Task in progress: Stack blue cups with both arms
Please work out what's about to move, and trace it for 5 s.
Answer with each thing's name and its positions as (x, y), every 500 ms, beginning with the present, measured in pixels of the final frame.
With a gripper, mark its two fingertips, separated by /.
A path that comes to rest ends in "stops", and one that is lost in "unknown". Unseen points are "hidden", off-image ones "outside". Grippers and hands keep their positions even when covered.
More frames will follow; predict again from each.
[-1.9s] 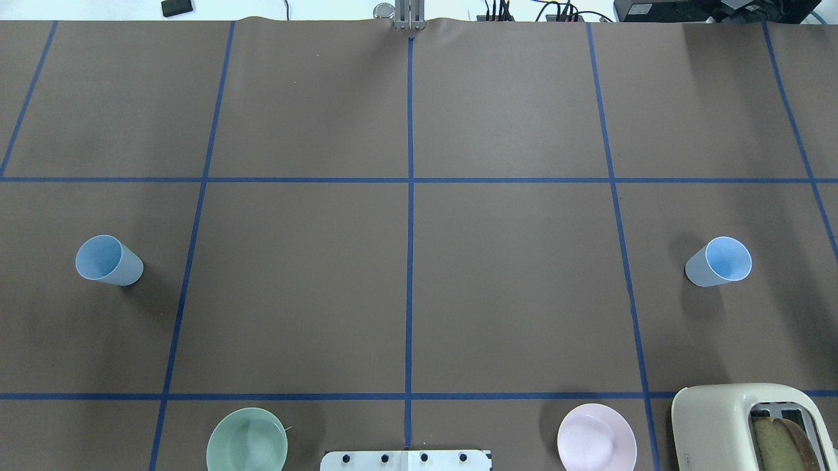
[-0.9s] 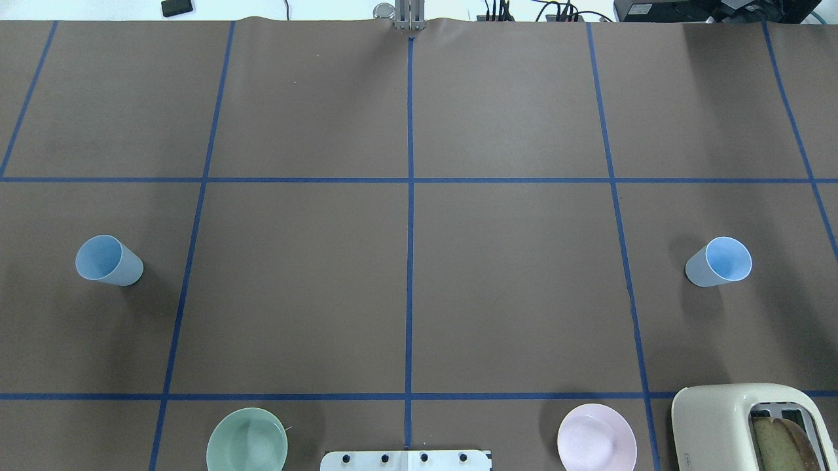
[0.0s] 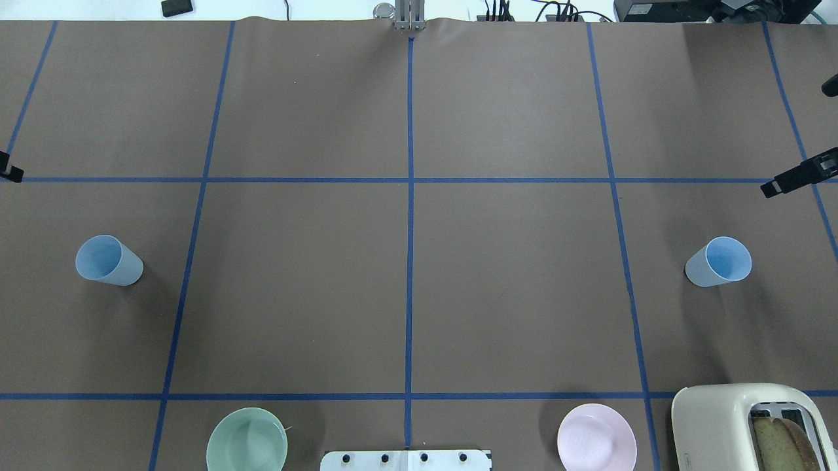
light blue cup: (109, 260) (109, 260) (109, 260) (109, 260) (109, 260) (109, 260) (109, 261) (111, 261) (113, 261) (119, 254) (155, 225)
robot's left gripper: outside/(14, 177) (10, 196)/(58, 193) (25, 219)/(73, 217) (40, 237)/(88, 236) (48, 250)/(90, 250) (62, 259)/(99, 259) (65, 260)/(99, 260) (73, 263)/(100, 262) (90, 262)/(92, 262) (94, 257)/(95, 257) (139, 223)/(140, 223)
robot's right gripper: (767, 191)/(807, 175) (764, 215)/(803, 196) (758, 238)/(796, 219) (747, 242)/(786, 221) (741, 239)/(780, 219) (737, 240)/(776, 219) (726, 252)/(763, 231) stops

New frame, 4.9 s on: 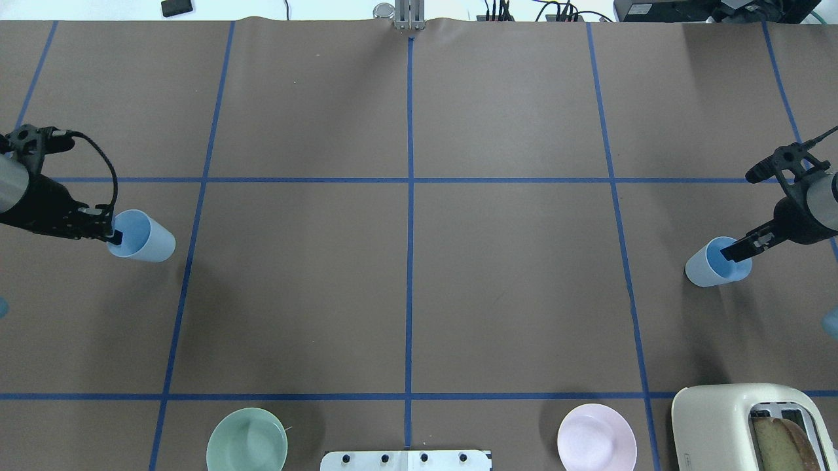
light blue cup: (140, 235) (193, 198) (250, 174) (290, 173) (335, 183) (383, 196) (398, 204) (408, 212) stops
light blue cup: (719, 262) (719, 262) (719, 262) (718, 261) (707, 234) (693, 199) (671, 168) (647, 137) (613, 137) (534, 158) (479, 171)
robot's left gripper: (120, 237)/(121, 237) (172, 199)/(174, 199) (226, 179)/(228, 179) (261, 175)/(262, 175) (322, 193)/(324, 192) (364, 199)/(365, 198) (383, 208)/(384, 208) (387, 213)/(389, 213) (374, 201)/(407, 195) (306, 171)/(355, 161) (236, 164)/(288, 162)
robot's right gripper: (726, 255)/(760, 235) (727, 257)/(759, 238) (730, 257)/(743, 249) (733, 254)/(734, 253) (725, 237)/(726, 236) (710, 193)/(711, 192) (684, 148)/(685, 147) (665, 131)/(666, 131) (635, 129)/(637, 128) (548, 154)/(549, 154) (477, 168)/(478, 168)

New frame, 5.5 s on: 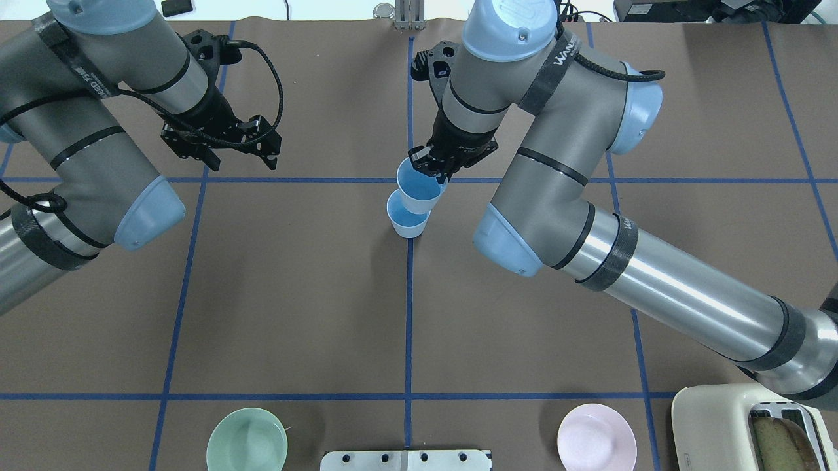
light blue cup: (420, 184) (413, 195) (409, 201) (409, 207) stops
robot's left gripper: (220, 165)/(272, 164) (217, 167)/(269, 166) (216, 168)/(268, 166) (216, 168)/(268, 166) (211, 166)/(263, 165) (184, 147)/(236, 148) (94, 123)/(146, 131) outside/(42, 124) outside outside outside
robot's right gripper: (441, 179)/(443, 178) (430, 189)/(432, 189) (429, 193)/(431, 192) (426, 195)/(435, 192) (413, 189)/(458, 176) (428, 154)/(478, 143) (474, 109)/(524, 101) (583, 77)/(632, 68) (718, 78)/(766, 67) (808, 105)/outside outside

